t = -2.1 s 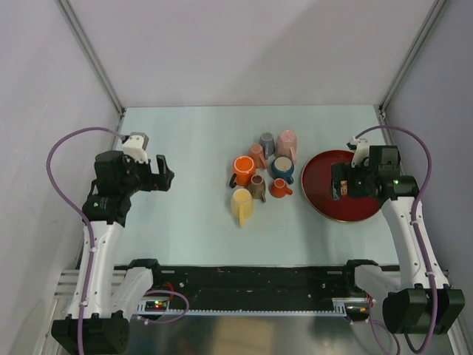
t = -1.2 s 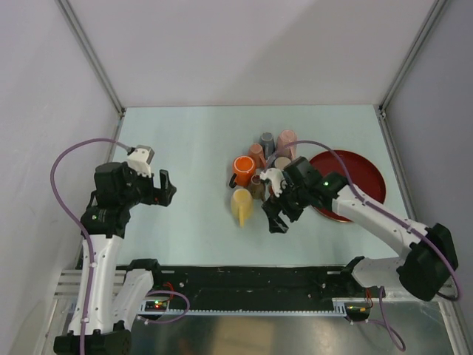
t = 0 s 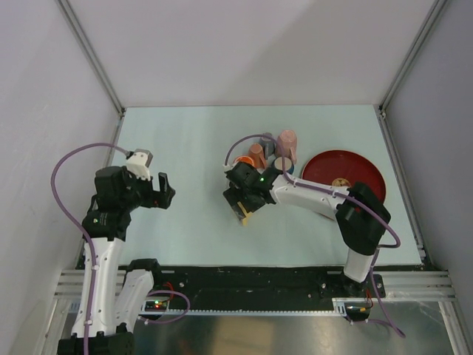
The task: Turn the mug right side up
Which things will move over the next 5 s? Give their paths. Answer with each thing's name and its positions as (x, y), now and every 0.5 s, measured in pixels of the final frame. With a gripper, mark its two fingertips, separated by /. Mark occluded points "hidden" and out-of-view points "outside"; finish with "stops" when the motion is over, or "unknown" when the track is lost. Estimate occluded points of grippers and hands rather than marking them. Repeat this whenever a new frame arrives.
yellow mug: (242, 205) (247, 206) (247, 205) (247, 199) (250, 175) (250, 173) (249, 177) (238, 188) (227, 209) (230, 206) (238, 205)
robot's left gripper: (149, 186)/(174, 191) (150, 185)/(175, 189) (152, 185)/(176, 188) (151, 181)/(174, 185) (176, 165)/(192, 191) (219, 170)/(224, 193) (237, 172)/(238, 174) (226, 179)/(226, 179) (219, 197)/(219, 197) (223, 196)/(224, 196) (221, 181)/(233, 200)
robot's right gripper: (242, 215)/(261, 202) (259, 222)/(270, 208) (254, 220)/(261, 212) (260, 219)/(261, 217) (263, 189)/(264, 187) (257, 196)/(257, 196) (258, 199)/(258, 199) (278, 173)/(284, 168) (278, 209)/(279, 192) (253, 211)/(252, 195) (250, 210)/(250, 207)

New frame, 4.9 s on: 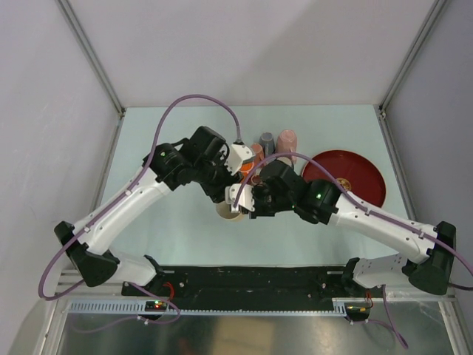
yellow mug: (232, 206) (282, 191) (333, 167) (336, 155) (336, 154) (338, 154) (340, 154) hidden hidden hidden (340, 154)
robot's left gripper: (223, 186)/(230, 198) (199, 174)/(218, 194) (193, 173)/(213, 191) (189, 173)/(208, 192) (185, 173)/(204, 192) (184, 174)/(203, 194) (185, 175)/(204, 195) (194, 179)/(211, 198) (193, 169)/(211, 187) (179, 167)/(200, 184) (179, 162)/(200, 179)
robot's right gripper: (248, 207)/(248, 203) (300, 192)/(302, 190) (341, 173)/(344, 172) (343, 160)/(345, 159) (343, 160)/(345, 159) (346, 163)/(351, 158) (350, 165)/(361, 157) (313, 171)/(322, 160) (296, 164)/(305, 159) (290, 152)/(298, 150) (291, 157)/(296, 155)

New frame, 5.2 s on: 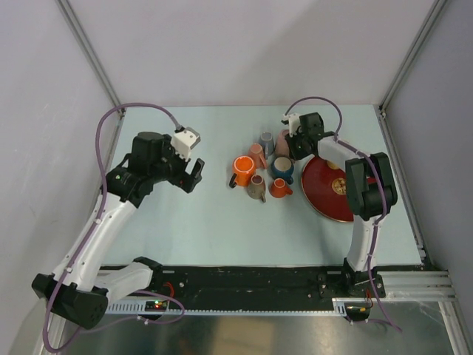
large pink mug: (285, 144) (279, 137) (256, 141) (244, 145) (239, 150) (219, 170) (218, 190) (229, 187) (266, 178) (345, 163) (385, 164)
robot's left gripper: (179, 161)/(200, 177) (181, 152)/(201, 170) (202, 136)/(215, 164) (231, 138)/(237, 153) (229, 145)/(229, 145) (201, 161)/(201, 162) (213, 177)/(213, 177) (221, 175)/(221, 176) (206, 150)/(226, 168) (189, 152)/(209, 172) (187, 153)/(206, 173)
robot's right gripper: (292, 156)/(294, 155) (290, 137)/(292, 136) (261, 145)/(262, 145) (253, 159)/(253, 160) (262, 146)/(263, 149) (287, 157)/(296, 142) (256, 191)/(255, 173) (242, 185)/(241, 179) (270, 189)/(270, 185) (364, 170)/(367, 168) (392, 173)/(396, 172)

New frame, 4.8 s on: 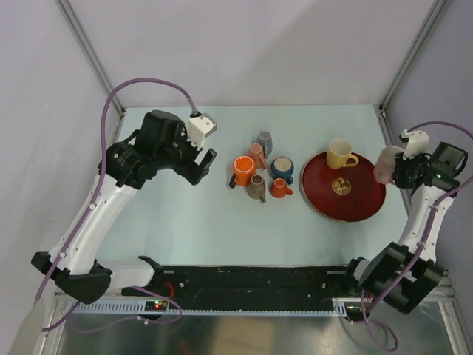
large pink mug: (387, 165) (380, 162) (370, 160) (363, 157) stops
orange mug with black handle: (242, 171) (242, 171) (242, 171) (242, 171) (242, 171) (242, 171) (242, 171) (241, 172) (229, 183) (218, 193) (213, 197)
robot's left gripper: (187, 151)/(207, 171) (184, 157)/(203, 177) (182, 157)/(200, 176) (183, 157)/(201, 177) (185, 159)/(203, 179) (187, 168)/(206, 189) (171, 176)/(192, 195) (145, 174)/(171, 188) (136, 176)/(164, 187) (125, 182)/(156, 189) (125, 186)/(155, 191)
robot's right gripper: (395, 175)/(398, 175) (378, 171)/(382, 170) (372, 169)/(375, 168) (367, 164)/(370, 163) (366, 171)/(381, 165) (314, 161)/(328, 151) (254, 170)/(267, 161) (240, 160)/(252, 156) (226, 169)/(233, 165) (206, 190)/(221, 172) (216, 213)/(231, 194)

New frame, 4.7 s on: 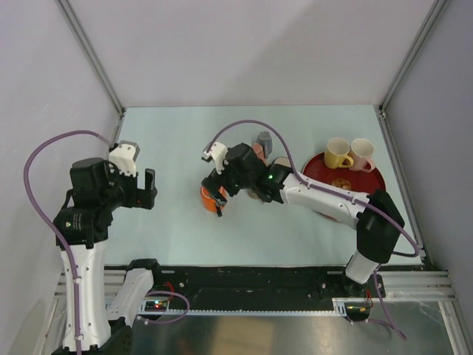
orange mug with black handle: (213, 197) (213, 196) (213, 195) (212, 195) (221, 180) (239, 168) (246, 169) (242, 167) (233, 175) (225, 192) (228, 196)
robot's left gripper: (125, 184)/(156, 190) (124, 186)/(154, 191) (125, 186)/(155, 191) (130, 188)/(158, 193) (140, 179)/(166, 189) (191, 165)/(203, 193) (221, 152)/(228, 172) (235, 158)/(235, 161) (218, 156)/(218, 156) (214, 194)/(214, 195) (221, 186)/(221, 186)
robot's right gripper: (211, 195)/(226, 175) (214, 216)/(229, 200) (223, 211)/(233, 203) (224, 209)/(229, 203) (234, 202)/(236, 200) (256, 179)/(257, 178) (256, 188)/(257, 188) (251, 186)/(251, 186) (262, 171)/(268, 162) (261, 197)/(260, 177) (249, 204)/(247, 190)

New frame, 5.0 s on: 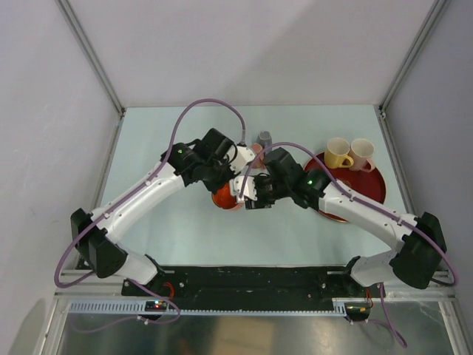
orange mug with black handle: (228, 195) (260, 191) (312, 179) (343, 177) (365, 177) (372, 177) hidden (374, 178) stops
robot's left gripper: (221, 186)/(221, 186) (213, 169)/(229, 190) (204, 162)/(222, 183) (205, 162)/(223, 183) (202, 168)/(219, 189) (201, 167)/(218, 188) (201, 167)/(218, 188) (205, 168)/(220, 190) (190, 174)/(206, 196) (186, 174)/(203, 196) (183, 173)/(200, 195)
robot's right gripper: (248, 203)/(246, 190) (254, 203)/(254, 200) (324, 189)/(326, 187) (371, 201)/(374, 201) (370, 192)/(373, 192) (375, 190)/(382, 190) (373, 181)/(397, 178) (299, 188)/(312, 176) (279, 170)/(292, 162) (265, 160)/(277, 152) (259, 184)/(265, 177)

